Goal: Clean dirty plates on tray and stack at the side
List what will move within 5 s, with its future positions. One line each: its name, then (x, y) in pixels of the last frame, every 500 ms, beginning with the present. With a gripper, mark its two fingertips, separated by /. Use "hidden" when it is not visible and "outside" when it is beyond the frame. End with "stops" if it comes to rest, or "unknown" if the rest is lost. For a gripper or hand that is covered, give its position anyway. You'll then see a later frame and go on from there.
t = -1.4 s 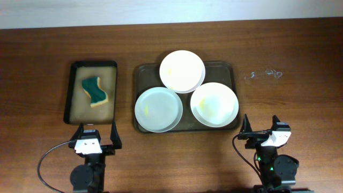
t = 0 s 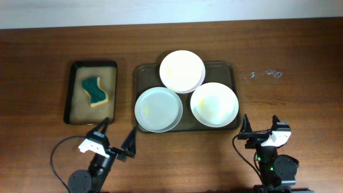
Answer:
robot's left gripper: (105, 119)/(131, 125) (81, 112)/(117, 121) (71, 77)/(103, 73) (76, 92)/(96, 79) (90, 98)/(106, 90) (89, 104)/(110, 94) (87, 96)/(108, 87) (87, 91)/(103, 85) (97, 95)/(97, 95) (96, 96)/(96, 96) (83, 69)/(83, 69)

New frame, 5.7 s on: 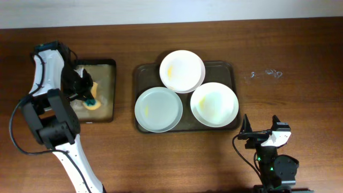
green and yellow sponge: (91, 96) (106, 85) (147, 101) (162, 110) (161, 107) stops
robot's left gripper: (94, 101)/(94, 101) (95, 98)/(95, 98) (138, 91)/(138, 91) (154, 112)/(169, 110) (119, 94)/(146, 84) (84, 116)/(112, 100) (84, 117)/(112, 101) (84, 117)/(112, 101) (85, 114)/(113, 98) (97, 113)/(118, 103) (138, 103)/(152, 100)
robot's right gripper: (245, 115)/(273, 116) (245, 115)/(273, 116) (245, 115)/(273, 116) (245, 115)/(273, 116) (245, 115)/(273, 116) (250, 135)/(266, 111) (235, 84)/(254, 75) (184, 90)/(199, 92) (180, 103)/(187, 104) (180, 110)/(184, 110) (180, 112)/(182, 112)

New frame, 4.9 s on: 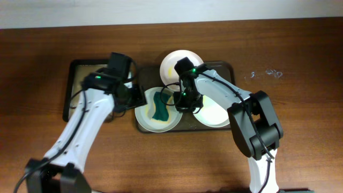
green and yellow sponge: (161, 107) (163, 107) (153, 110) (141, 103) (149, 106) (154, 108) (153, 106) (146, 109) (117, 88) (80, 99) (78, 101)
pale blue plate: (159, 109) (159, 109) (159, 109) (155, 110) (156, 110) (157, 110) (158, 110) (158, 110) (161, 113) (165, 94) (184, 81)
robot's left gripper: (130, 105)/(146, 100) (151, 111)/(162, 109) (147, 113)/(147, 113) (140, 102)/(140, 102) (146, 109)/(148, 109) (129, 109)/(153, 106) (145, 102)/(162, 99) (150, 108)/(151, 108) (113, 84)/(113, 84) (72, 97)/(72, 97) (74, 97)/(74, 97)
robot's right gripper: (180, 112)/(182, 112) (180, 112)/(182, 112) (180, 113)/(182, 112) (178, 113)/(179, 113) (179, 113)/(180, 113) (179, 113)/(180, 113) (180, 114)/(181, 114) (181, 114)/(181, 114) (184, 113)/(184, 113) (187, 82)/(187, 82) (182, 63)/(182, 63)

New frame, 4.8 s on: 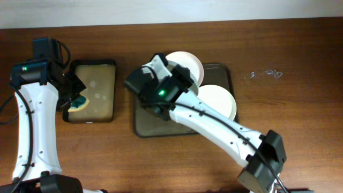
green and yellow sponge: (78, 101) (78, 101) (78, 100) (78, 99) (78, 99) (78, 99) (78, 99) (84, 96) (120, 92) (159, 96) (147, 105)
pale blue plate: (171, 86) (204, 73) (238, 63) (270, 66) (265, 78) stops
pale pink plate: (181, 73) (181, 73) (181, 73) (181, 73) (181, 73) (181, 73) (175, 75) (164, 89) (159, 100) stops
robot's left gripper: (73, 97)/(73, 97) (74, 97)/(74, 97) (74, 97)/(74, 97) (74, 95)/(74, 95) (74, 95)/(74, 95) (74, 95)/(74, 95) (74, 95)/(74, 95) (75, 94)/(75, 94) (118, 86)/(118, 85) (160, 95)/(160, 95) (143, 105)/(144, 105)
robot's right gripper: (188, 69)/(188, 69) (182, 71)/(183, 71) (279, 69)/(279, 69) (289, 80)/(290, 81) (260, 71)/(267, 75) (198, 66)/(211, 67) (193, 74)/(196, 74) (186, 85)/(186, 85) (181, 99)/(181, 99) stops

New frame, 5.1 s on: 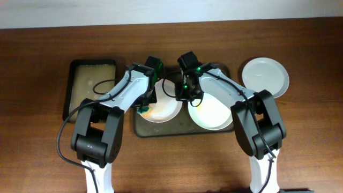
green and yellow sponge: (145, 106) (119, 90) (100, 93) (81, 96) stops
pale pink plate: (159, 100) (162, 98) (167, 87) (172, 76) (218, 59) (256, 73) (266, 77) stops
robot's left gripper: (139, 105)/(139, 105) (101, 82)/(101, 82) (70, 93)/(70, 93) (71, 93)/(71, 93) stops
robot's right gripper: (182, 98)/(182, 98) (185, 94)/(186, 94) (186, 59)/(186, 59) (184, 48)/(184, 48) (252, 60)/(252, 60) (292, 78)/(296, 81) (261, 85)/(270, 88) (232, 102)/(240, 102) (231, 103)/(238, 103) (229, 106)/(235, 106) (231, 100)/(236, 100)

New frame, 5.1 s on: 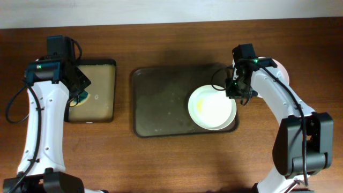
green and yellow sponge: (79, 96) (79, 96) (82, 94) (105, 87) (152, 89) (174, 104) (162, 106) (175, 100) (160, 105) (121, 88) (107, 88)
greenish white plate: (212, 107) (209, 107) (205, 107) (196, 106) (176, 105) (176, 105) (174, 106) (175, 108) stops
robot's left gripper: (74, 92)/(74, 92) (74, 92)/(74, 92) (74, 92)/(74, 92) (99, 82)/(99, 82) (154, 86)/(154, 86) (179, 103)/(179, 103) (150, 103)/(151, 103) (176, 94)/(176, 94) (156, 104)/(156, 104) (112, 87)/(112, 87) (94, 83)/(98, 81)
robot's right gripper: (232, 95)/(239, 95) (231, 106)/(237, 106) (221, 106)/(225, 106) (220, 106)/(221, 106) (198, 104)/(198, 104) (198, 105)/(199, 105) (196, 107)/(196, 107) stops

